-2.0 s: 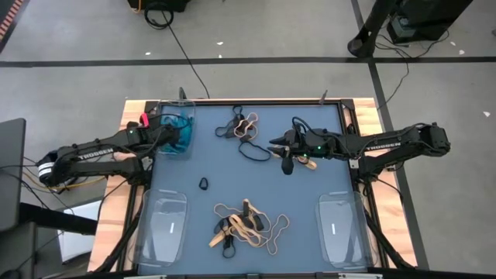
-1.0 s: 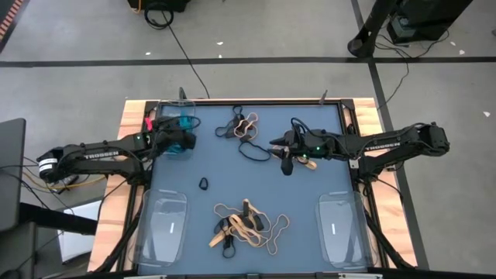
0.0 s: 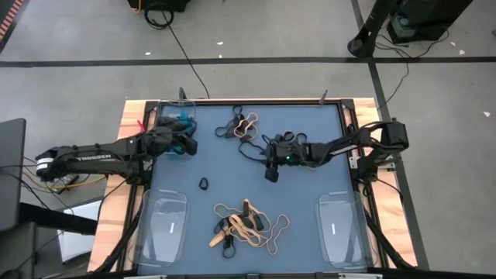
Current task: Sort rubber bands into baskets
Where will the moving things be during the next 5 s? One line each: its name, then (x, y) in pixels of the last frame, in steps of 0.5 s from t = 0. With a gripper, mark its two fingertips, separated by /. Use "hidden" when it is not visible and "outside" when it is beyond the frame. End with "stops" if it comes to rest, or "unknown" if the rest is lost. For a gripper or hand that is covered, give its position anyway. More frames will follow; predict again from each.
large black rubber band: (254, 152) (254, 152) (254, 152) (254, 152) (253, 152) (252, 151) (251, 151) (246, 157) (244, 164) (243, 167) (221, 177)
robot's left gripper: (192, 125)/(197, 129) (209, 134)/(213, 139) (223, 141)/(225, 147) (233, 146)/(234, 152) (234, 148)/(236, 154) (235, 147)/(237, 153) (234, 144)/(236, 150) (237, 152)/(238, 159) (240, 159)/(240, 166) (240, 157)/(240, 158) (222, 142)/(223, 143)
robot's right gripper: (258, 161)/(260, 154) (258, 163)/(260, 156) (255, 164)/(257, 156) (254, 163)/(256, 155) (249, 167)/(251, 160) (248, 157)/(248, 155) (252, 161)/(253, 157) (243, 166)/(243, 165) (241, 164)/(241, 163) (243, 166)/(243, 164) (246, 162)/(247, 158)

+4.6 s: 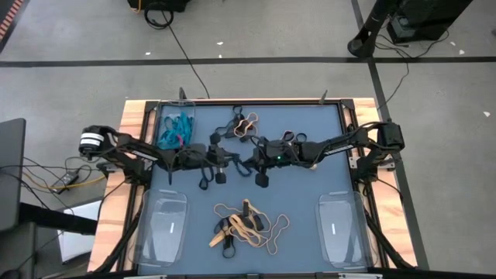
large black rubber band: (243, 167) (215, 179) (188, 191) (168, 206) (167, 218) (167, 226) stops
robot's left gripper: (239, 156)/(240, 156) (218, 144)/(218, 144) (196, 158)/(196, 158) (167, 188)/(167, 189) (159, 224)/(159, 224) (159, 216)/(163, 224) (184, 184)/(188, 192) (199, 168)/(202, 176) (204, 173)/(206, 180) (203, 175)/(205, 182) (204, 179)/(204, 180)

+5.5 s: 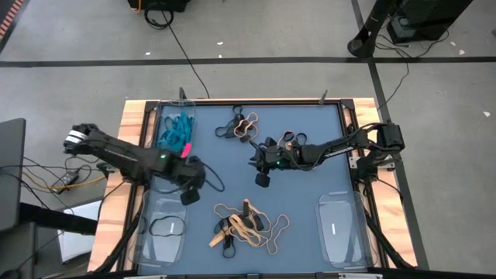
robot's left gripper: (192, 181)/(192, 182) (165, 197)/(166, 198) (165, 205)/(166, 208) (163, 194)/(166, 203) (176, 174)/(180, 183) (210, 182)/(211, 192) (190, 185)/(192, 194) (206, 171)/(209, 180) (219, 135)/(223, 143) (221, 128)/(225, 135) (218, 135)/(219, 137)
robot's right gripper: (249, 164)/(250, 160) (249, 167)/(250, 163) (249, 178)/(249, 172) (249, 170)/(251, 161) (249, 178)/(249, 169) (251, 178)/(251, 169) stops

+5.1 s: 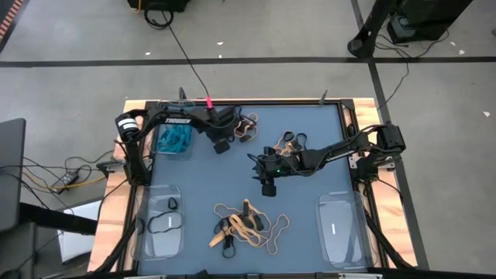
wide black rubber band: (235, 122) (230, 127) (222, 144) (216, 161) (223, 147) (228, 149) (232, 132) (228, 122) (203, 144) hidden hidden
long black rubber band: hidden (226, 133) (220, 153) (214, 175) (221, 156) (224, 158) (231, 137) (237, 148) (239, 167) stops
tan rubber band: (246, 126) (246, 129) (244, 132) (241, 136) stops
robot's left gripper: (218, 136)/(218, 136) (220, 136)/(220, 136) (211, 147)/(211, 147) (210, 152)/(211, 152) (216, 144)/(216, 144) (219, 142)/(219, 142) (230, 115)/(230, 116) (230, 123)/(231, 123) (218, 134)/(218, 134) (180, 168)/(180, 168) (161, 196)/(161, 196)

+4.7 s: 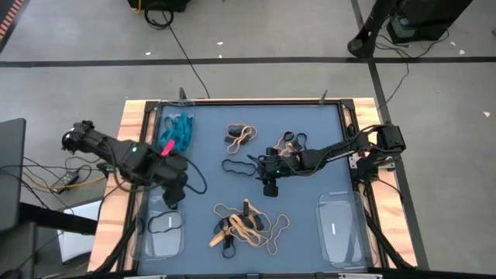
long black rubber band: (239, 167) (239, 167) (239, 167) (239, 167) (239, 167) (239, 167) (239, 167) (232, 165) (226, 162) (197, 178) (174, 194)
robot's left gripper: (175, 179)/(175, 179) (151, 207)/(151, 207) (153, 226)/(153, 227) (170, 208)/(172, 214) (190, 186)/(193, 193) (217, 162)/(220, 169) (226, 154)/(229, 160) (227, 160)/(228, 161) (216, 156)/(217, 157) (184, 176)/(184, 176) (159, 194)/(159, 194)

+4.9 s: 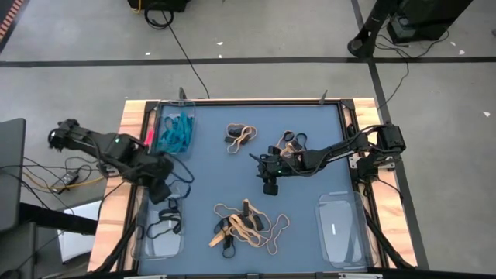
long black rubber band: (177, 189) (164, 213) (162, 223) (162, 231) stops
robot's left gripper: (162, 190)/(162, 190) (143, 217)/(143, 218) (150, 212)/(152, 216) (171, 184)/(175, 190) (215, 161)/(219, 166) (222, 138)/(226, 142) (226, 139)/(230, 142) (228, 140)/(228, 141) (227, 137)/(228, 138) (227, 139)/(230, 144) (224, 143)/(224, 143)

